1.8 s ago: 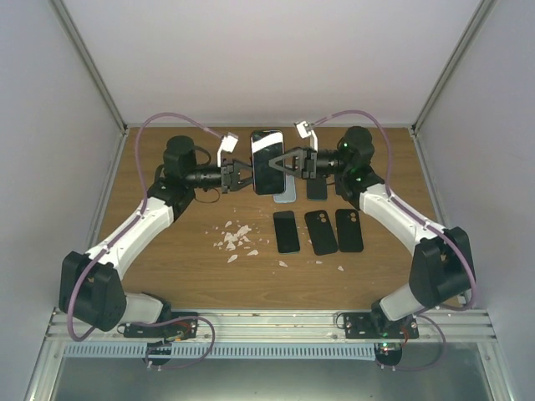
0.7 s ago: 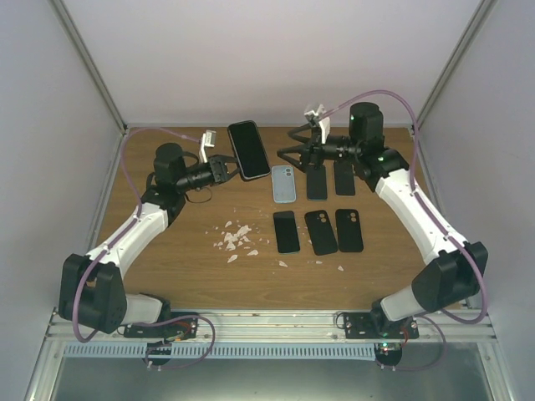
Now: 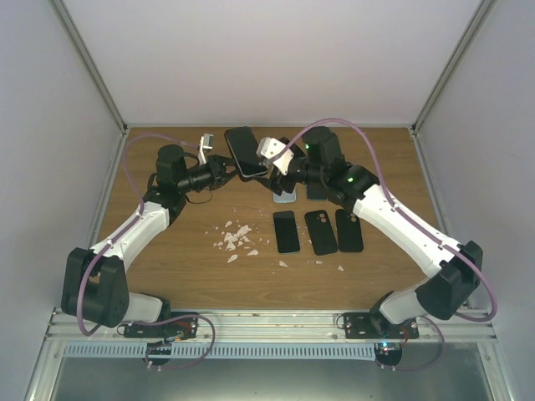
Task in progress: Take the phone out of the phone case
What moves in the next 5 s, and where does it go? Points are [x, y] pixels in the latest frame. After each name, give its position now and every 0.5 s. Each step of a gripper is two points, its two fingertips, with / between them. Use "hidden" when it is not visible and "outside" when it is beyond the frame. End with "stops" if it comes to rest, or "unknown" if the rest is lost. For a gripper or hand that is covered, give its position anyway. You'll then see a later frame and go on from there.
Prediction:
black phone with silver edge: [246, 152] [245, 154] [245, 154] [246, 155] [250, 156] [256, 156] [265, 156] [281, 157] [280, 164] [280, 166] [278, 170]
black phone case: [246, 153] [245, 155] [245, 155] [246, 156] [243, 157] [238, 160] [236, 163] [245, 173] [245, 178] [245, 185] [245, 186]
robot's left gripper: [243, 164]/[244, 163] [243, 165]/[244, 164] [243, 166]/[244, 164] [244, 167]/[244, 165] [243, 167]/[244, 166] [238, 172]/[239, 171] [233, 172]/[235, 171] [240, 182]/[242, 181] [241, 186]/[242, 185] [237, 193]/[244, 189] [227, 184]/[244, 176]
robot's right gripper: [254, 178]/[265, 150] [250, 181]/[258, 157] [248, 177]/[253, 160] [249, 169]/[251, 159] [249, 165]/[249, 163] [249, 162]/[250, 160] [265, 161]/[265, 159] [289, 161]/[289, 159] [288, 167]/[289, 165] [288, 169]/[289, 167] [288, 173]/[288, 171]

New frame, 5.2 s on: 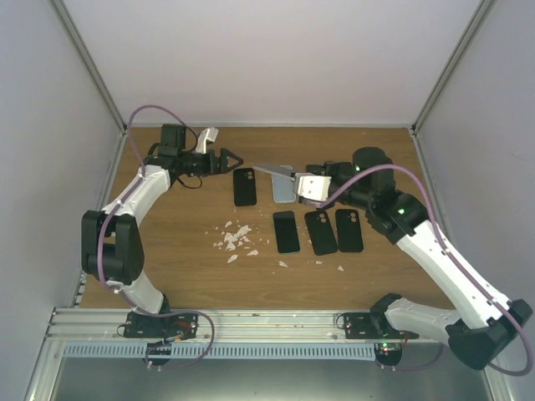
black phone with silver edge: [278, 172] [286, 202] [292, 231] [293, 255] [291, 261] [289, 255] [286, 250] [284, 246] [279, 239] [266, 220] [253, 220]
robot's left gripper: [226, 164]/[242, 162] [230, 151]/[237, 167] [263, 191]/[259, 216] [277, 220]/[269, 249] [293, 238]/[285, 260] [300, 241]/[291, 257] [299, 249]/[296, 255] [295, 251]/[294, 253] [286, 232]/[286, 233] [270, 209]/[270, 209] [250, 197]/[251, 197]
robot's right gripper: [293, 177]/[293, 175] [303, 209]/[303, 207] [310, 239]/[309, 238] [312, 261]/[311, 260] [310, 266]/[309, 265] [307, 260]/[306, 259] [305, 259]/[304, 258] [304, 261]/[303, 260] [308, 253]/[298, 244] [309, 244]/[297, 233] [312, 234]/[302, 221]

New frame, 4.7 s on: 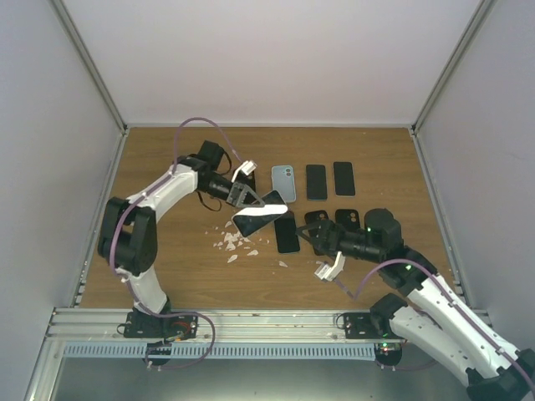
black phone with silver edge: [260, 214] [249, 224] [239, 234] [236, 242] [239, 237] [238, 238] [238, 238] [239, 238] [242, 236] stops
robot's left gripper: [264, 205]/[264, 205] [245, 206]/[246, 206] [237, 225]/[238, 224] [233, 234]/[234, 232] [237, 230]/[238, 229] [228, 233]/[239, 223] [218, 230]/[235, 221] [221, 245]/[233, 238] [230, 240]/[235, 238] [234, 239]/[238, 237] [223, 193]/[243, 189]
robot's right gripper: [310, 240]/[298, 230] [313, 228]/[307, 208] [314, 207]/[322, 175] [312, 200]/[326, 167] [311, 200]/[324, 167] [311, 200]/[324, 167] [314, 201]/[328, 168] [315, 201]/[328, 168] [315, 201]/[328, 168] [315, 201]/[328, 168] [307, 188]/[325, 154]

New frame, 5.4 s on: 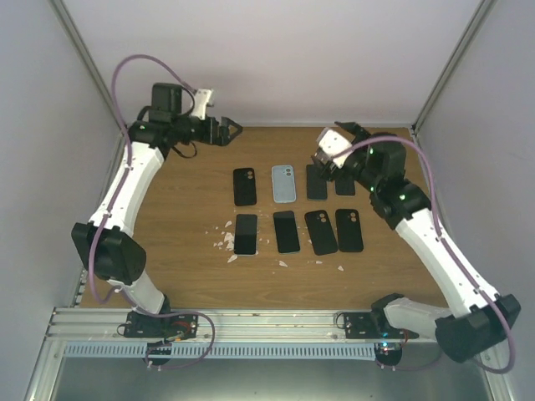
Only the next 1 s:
robot's left gripper: [217, 125]/[241, 130] [162, 128]/[187, 128] [146, 158]/[172, 156]
robot's right gripper: [313, 156]/[336, 124] [373, 137]/[406, 123] [379, 176]/[409, 168]

